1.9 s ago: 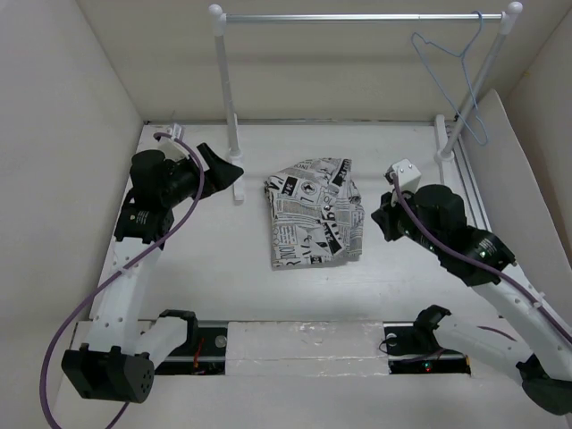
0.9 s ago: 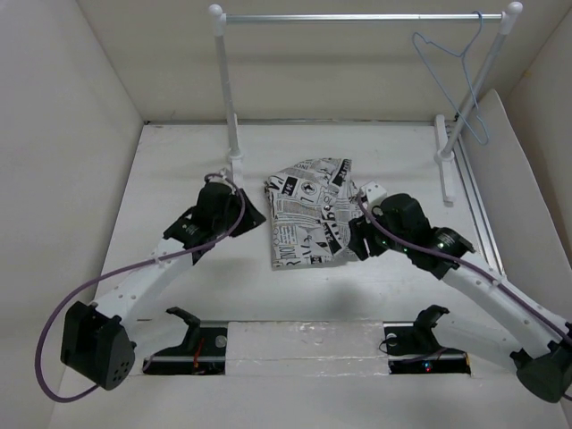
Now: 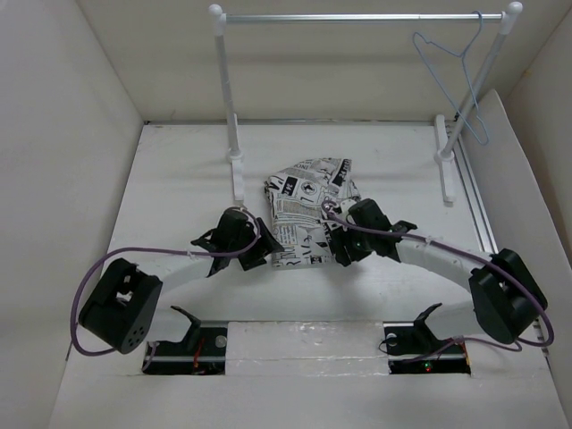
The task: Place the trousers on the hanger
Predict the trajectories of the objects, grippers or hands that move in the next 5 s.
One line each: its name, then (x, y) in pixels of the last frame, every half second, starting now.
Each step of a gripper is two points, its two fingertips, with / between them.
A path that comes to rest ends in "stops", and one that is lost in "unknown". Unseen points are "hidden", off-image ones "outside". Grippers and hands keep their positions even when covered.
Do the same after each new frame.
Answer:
newspaper-print trousers: (315, 214) (312, 212) (291, 175) (289, 264) (294, 261) (299, 253) (303, 251) (307, 249) (310, 250) stops
robot's left gripper: (266, 259)/(282, 248) (272, 246)/(275, 245) (234, 74)/(258, 62) (212, 186)/(243, 174) (173, 242)/(194, 214) (194, 235)/(195, 233) (123, 94)/(124, 91) (162, 234)/(175, 214) (228, 192)/(251, 179) (283, 180)/(304, 173) (301, 182)/(322, 176)
robot's right gripper: (336, 259)/(350, 252) (333, 232)/(333, 232) (378, 96)/(378, 96) (372, 270)/(372, 270) (389, 228)/(389, 228) (383, 203)/(383, 203) (407, 87)/(407, 87) (407, 265)/(407, 265) (407, 244)/(410, 243) (419, 227)/(439, 236) (430, 231)/(443, 241)

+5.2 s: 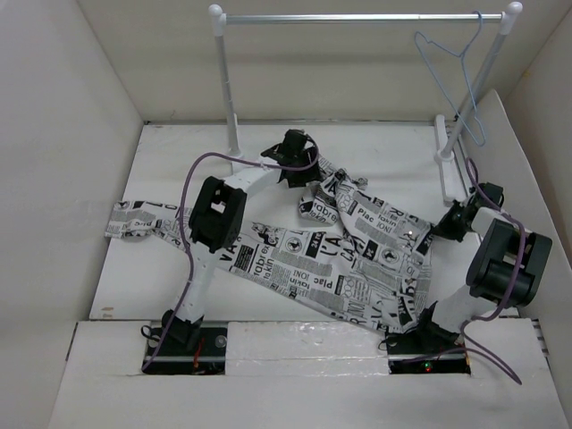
newspaper-print trousers: (313, 249) (322, 238) (322, 232) (322, 238) (320, 236) stops
robot's left gripper: (307, 184)/(322, 180) (295, 188)/(298, 187) (226, 147)/(229, 145) (160, 177)/(162, 176) (166, 189)/(187, 174) (168, 223)/(182, 206) (171, 216)/(183, 202) (174, 212)/(181, 204) (155, 227)/(164, 215) (161, 211)/(170, 198) (172, 214)/(178, 207)
robot's right gripper: (433, 231)/(433, 231) (457, 194)/(457, 194) (462, 201)/(462, 201) (463, 194)/(463, 194) (457, 186)/(457, 186) (451, 186)/(451, 186) (441, 190)/(441, 190) (439, 192)/(439, 192) (447, 191)/(447, 191) (448, 191)/(448, 191) (441, 190)/(441, 190)

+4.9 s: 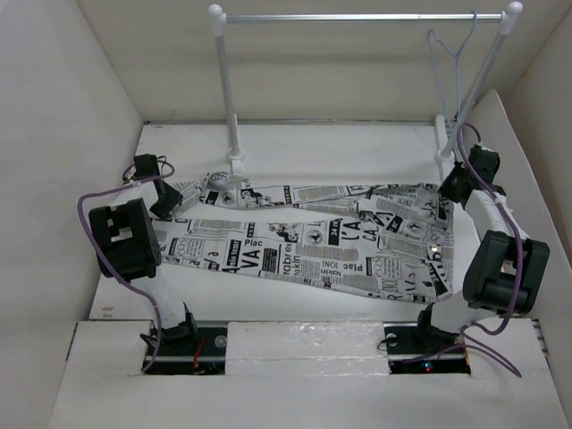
newspaper-print trousers: (316, 237) (316, 237) (311, 234) (307, 231) (307, 231) (307, 230) (307, 230) (305, 232) (301, 225) stops
robot's left gripper: (171, 214)/(179, 204) (175, 211)/(177, 209) (151, 173)/(153, 170) (147, 155)/(161, 136) (156, 200)/(165, 186) (165, 195)/(166, 194) (150, 177)/(151, 175) (132, 177)/(133, 175) (150, 170)/(152, 168) (145, 153)/(157, 136) (160, 199)/(169, 183)
robot's right gripper: (442, 190)/(442, 190) (441, 190)/(441, 190) (452, 187)/(452, 187) (448, 180)/(448, 180) (435, 179)/(435, 179) (439, 178)/(439, 178) (443, 179)/(443, 179) (452, 182)/(452, 182) (455, 175)/(455, 175) (455, 159)/(462, 162) (381, 190)/(395, 191)

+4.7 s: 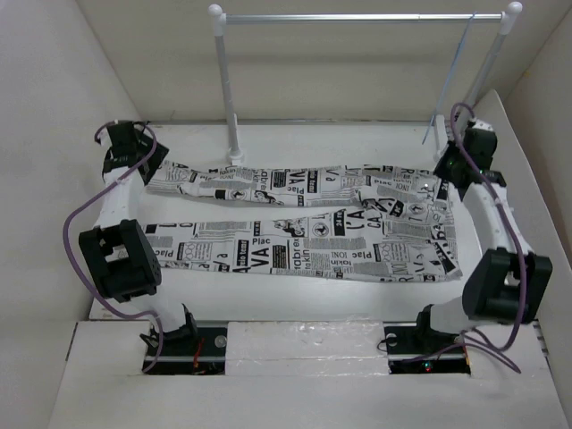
newspaper-print trousers: (300, 222) (300, 222) (300, 222) (299, 222) (299, 222) (299, 222) (301, 222) (303, 222) (304, 220) (303, 216) (302, 208)
robot's left gripper: (153, 170)/(164, 153) (163, 185)/(167, 177) (155, 169)/(157, 167) (140, 183)/(151, 168) (237, 193)/(251, 186) (293, 233)/(308, 232) (252, 223)/(267, 217) (201, 242)/(210, 231) (172, 264)/(178, 251) (173, 249)/(179, 239) (177, 213)/(184, 202)
robot's right gripper: (438, 168)/(438, 168) (365, 220)/(379, 218) (362, 236)/(376, 233) (365, 231)/(376, 228) (417, 229)/(434, 234) (456, 253)/(475, 268) (442, 271)/(453, 287) (454, 257)/(454, 257) (448, 254)/(448, 254) (448, 250)/(448, 250) (444, 247)/(444, 247)

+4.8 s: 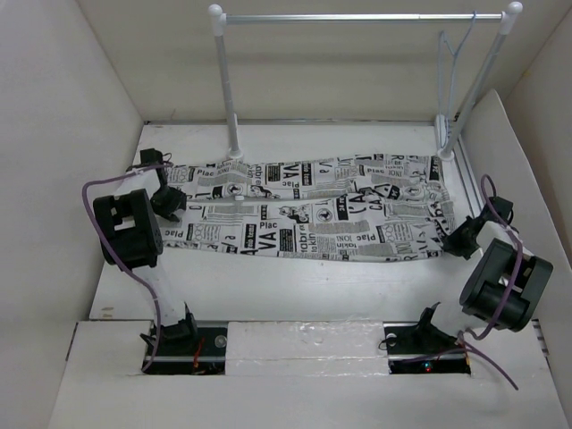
newspaper-print trousers: (302, 208) (302, 207) (301, 207) (305, 205) (308, 203) (313, 204) (313, 205) (313, 206) (313, 206) (309, 200) (304, 190)
robot's left gripper: (177, 220)/(183, 210) (139, 226)/(145, 212) (146, 249)/(151, 235) (145, 236)/(146, 234) (123, 205)/(124, 203) (146, 193)/(147, 191) (187, 258)/(192, 250) (187, 267)/(191, 257) (188, 264)/(189, 261) (161, 211)/(162, 208) (157, 187)/(158, 185)
robot's right gripper: (445, 248)/(445, 248) (445, 242)/(445, 242) (446, 241)/(446, 241) (456, 238)/(456, 238) (467, 209)/(467, 209) (462, 184)/(462, 184) (454, 194)/(454, 194) (452, 193)/(452, 193) (450, 194)/(450, 194) (452, 193)/(452, 193) (457, 171)/(457, 171)

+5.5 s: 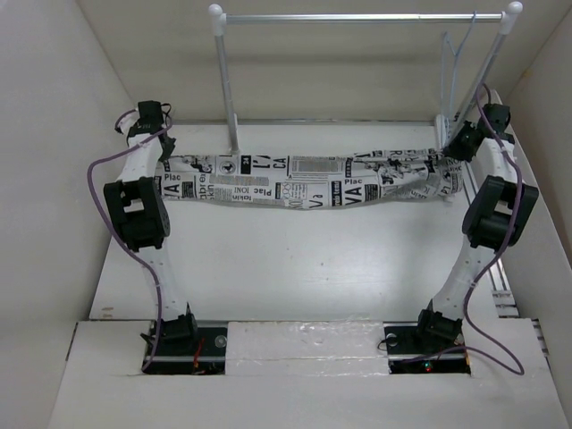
newspaper-print trousers: (309, 179) (307, 181) (307, 181) (307, 178) (307, 178) (308, 194) (306, 235) (303, 236) (300, 237) (316, 235) (344, 236)
robot's left gripper: (166, 157)/(167, 155) (154, 173)/(163, 159) (169, 212)/(175, 197) (171, 192)/(172, 190) (168, 188)/(169, 186) (156, 188)/(157, 186) (143, 245)/(148, 237) (182, 209)/(191, 200) (287, 239)/(290, 238) (321, 261)/(323, 261) (372, 269)/(375, 269)
robot's right gripper: (446, 152)/(448, 153) (445, 158)/(453, 165) (441, 187)/(452, 198) (434, 194)/(444, 206) (430, 188)/(430, 188) (454, 196)/(454, 196) (456, 241)/(466, 256) (452, 241)/(468, 262) (457, 235)/(457, 235) (473, 181)/(473, 181) (472, 149)/(472, 149)

